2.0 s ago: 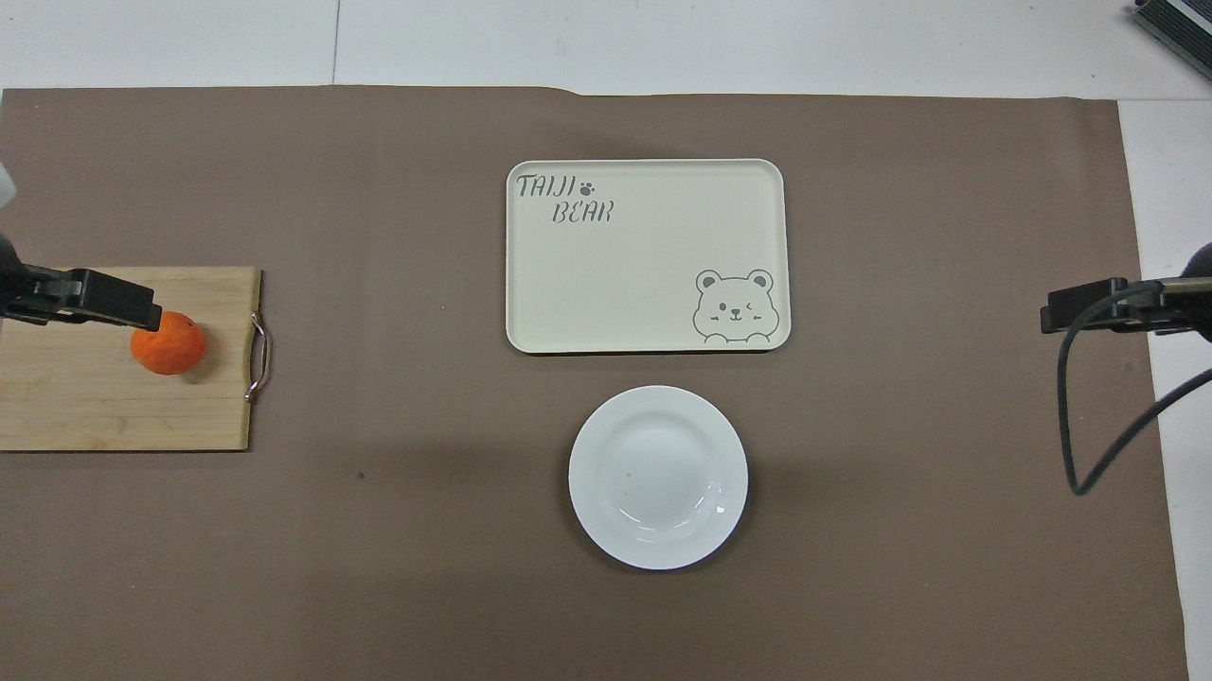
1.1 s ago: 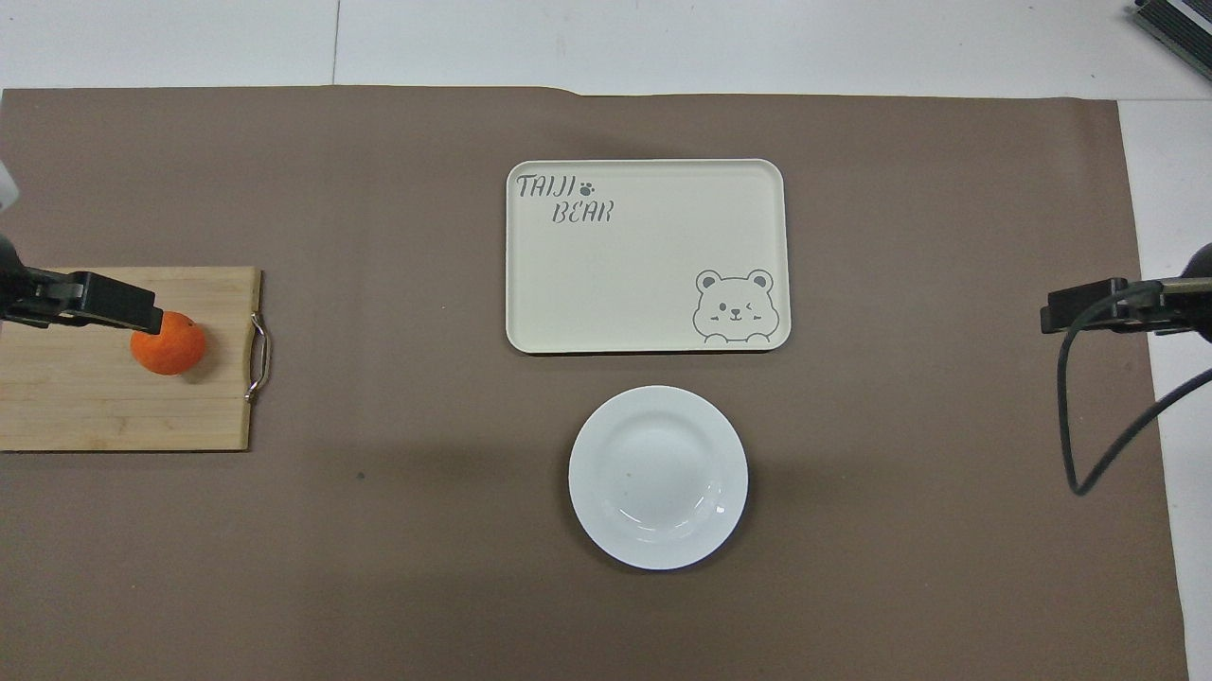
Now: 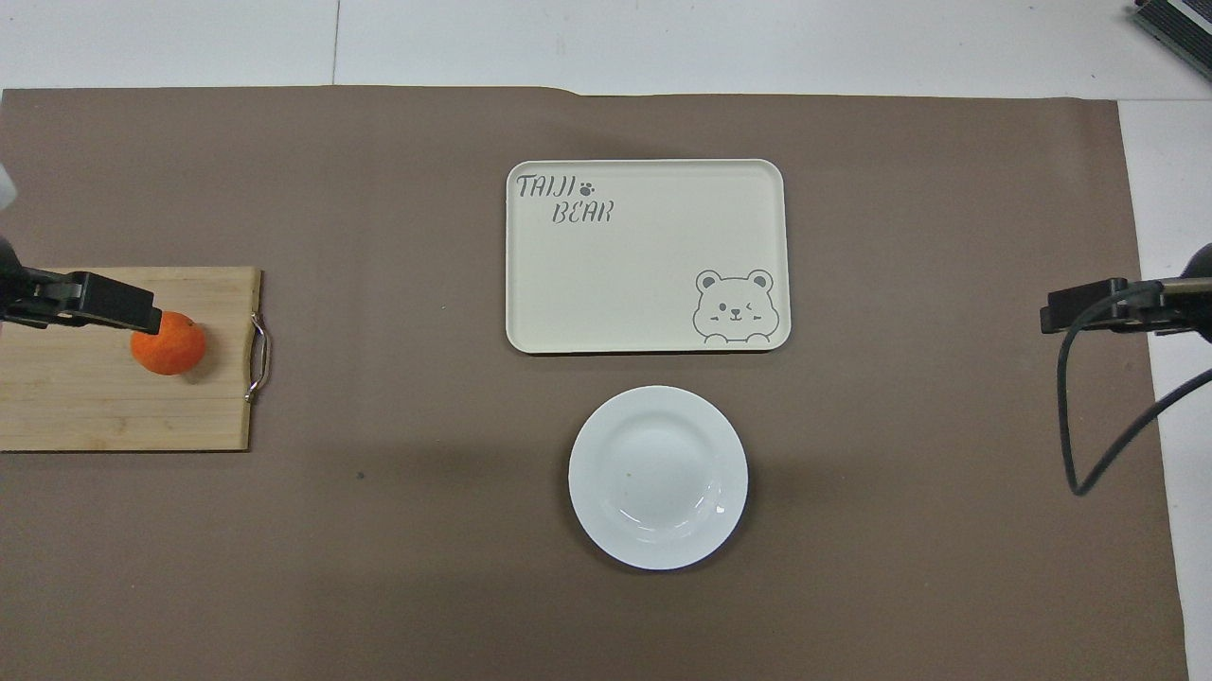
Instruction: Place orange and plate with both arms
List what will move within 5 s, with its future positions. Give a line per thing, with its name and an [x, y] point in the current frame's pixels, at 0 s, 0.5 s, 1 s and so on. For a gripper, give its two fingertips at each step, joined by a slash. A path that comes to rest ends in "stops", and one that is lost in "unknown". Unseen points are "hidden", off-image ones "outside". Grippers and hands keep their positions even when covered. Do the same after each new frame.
orange: [169, 342] [169, 342] [169, 342] [169, 342] [169, 342] [169, 342] [169, 342] [167, 342] [140, 325] [90, 311] [99, 316]
robot's left gripper: [147, 320]/[41, 315] [147, 320]/[41, 315] [147, 321]/[41, 317] [132, 319]/[30, 319] [103, 320]/[8, 315] [137, 332]/[56, 326] [181, 336]/[108, 329] [197, 345]/[130, 339] [185, 328]/[124, 325] [134, 307]/[60, 309] [97, 326]/[12, 326]

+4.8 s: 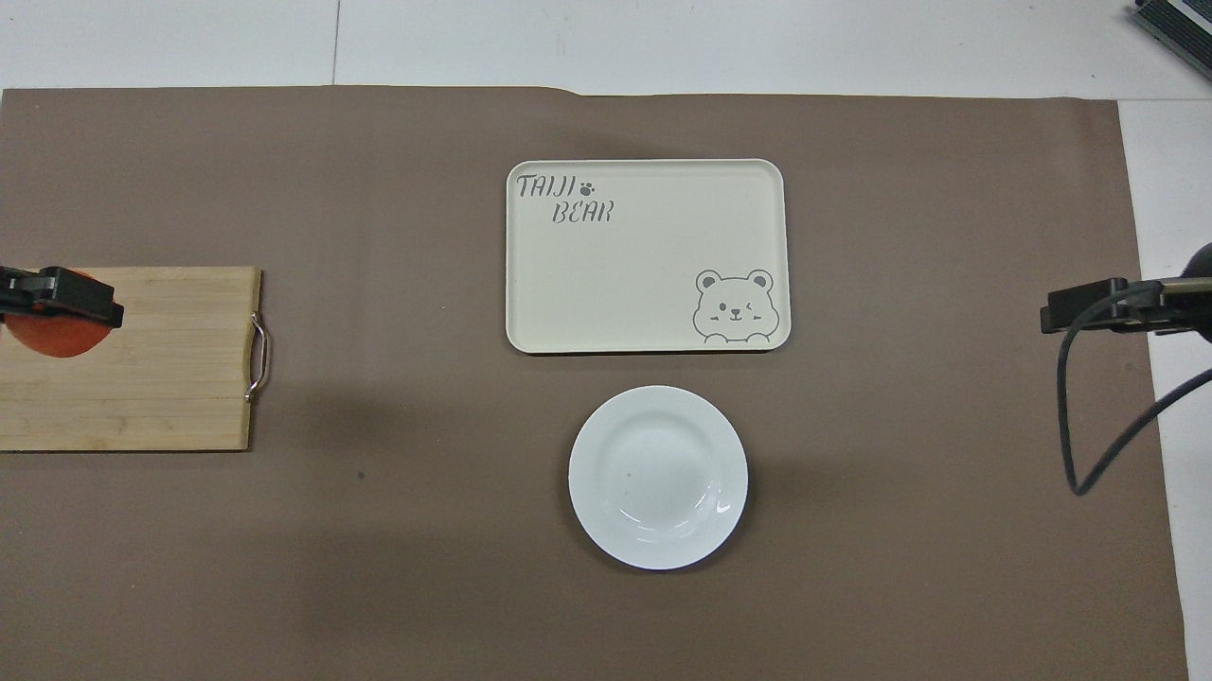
orange: [59, 312] [164, 322] [320, 358] hidden hidden hidden [640, 486] stops
robot's left gripper: [110, 314]/[29, 316] [186, 326]/[100, 324] [370, 356]/[284, 358] [519, 400]/[445, 406] [630, 438]/[566, 442] [668, 476]/[606, 479] [655, 446]/[583, 454] [556, 366]/[477, 379] [407, 331]/[322, 337] [281, 315]/[195, 311] [174, 315]/[77, 308]

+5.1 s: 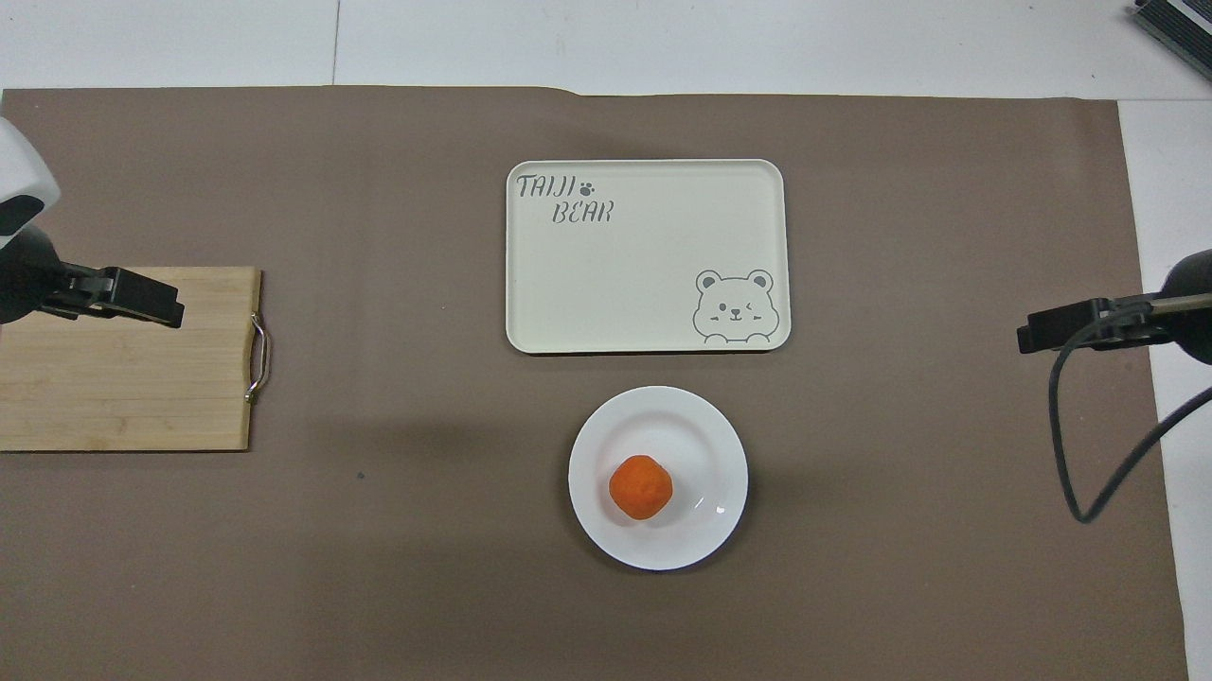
orange: [640, 486] [640, 486] [640, 486] [640, 486] [640, 486] [640, 486] [633, 486] [621, 436] [613, 345] [606, 258] [605, 224]
white round plate: [657, 477] [657, 477] [657, 477] [657, 477] [657, 477] [657, 477] [654, 477] [653, 457] [650, 369] [646, 277] [644, 243]
robot's right gripper: [1124, 334]/[1024, 338] [936, 379]/[870, 384] [836, 427]/[789, 431] [781, 463]/[745, 466] [752, 478]/[720, 477] [734, 486]/[701, 486] [715, 487]/[709, 487] [711, 472]/[710, 472] [718, 400]/[716, 400] [705, 303]/[703, 302] [699, 268]/[697, 266]

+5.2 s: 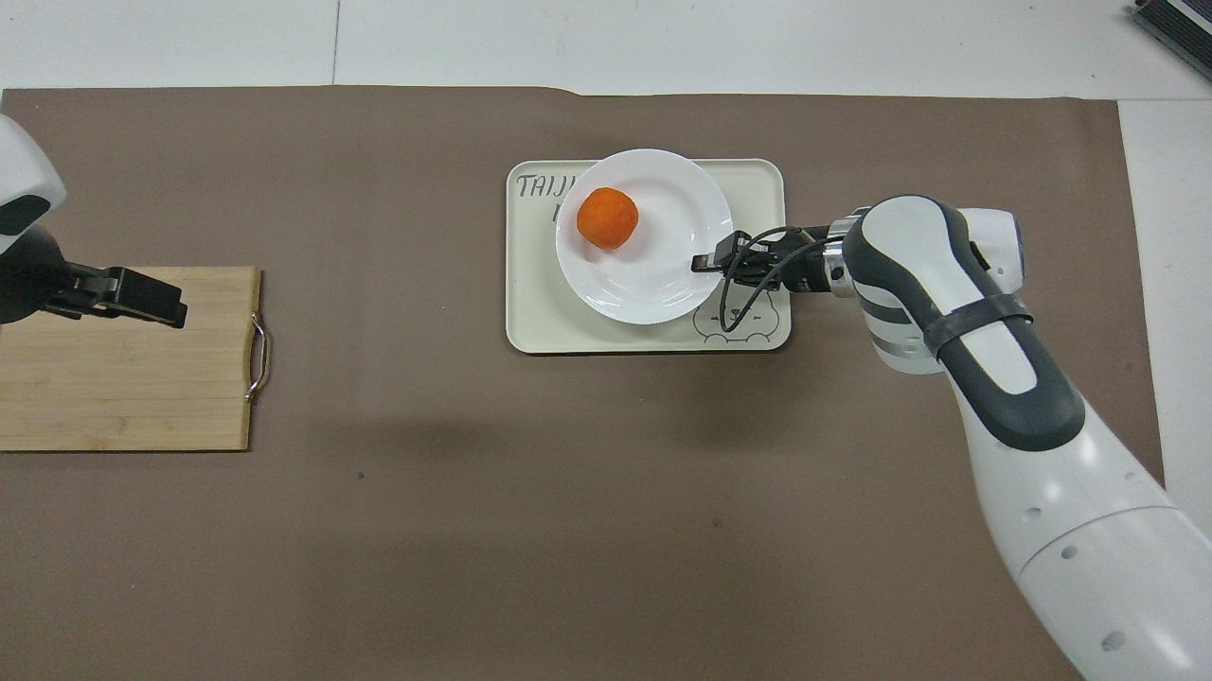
robot's right gripper: [698, 265]/[696, 264] [692, 278]/[691, 276] [714, 283]/[687, 265] [782, 266]/[730, 253] [909, 273]/[839, 272] [1037, 277]/[953, 276] [1124, 303]/[1024, 297] outside/[1123, 331] [1210, 372]/[1098, 363] outside/[1125, 350] outside/[1120, 346]

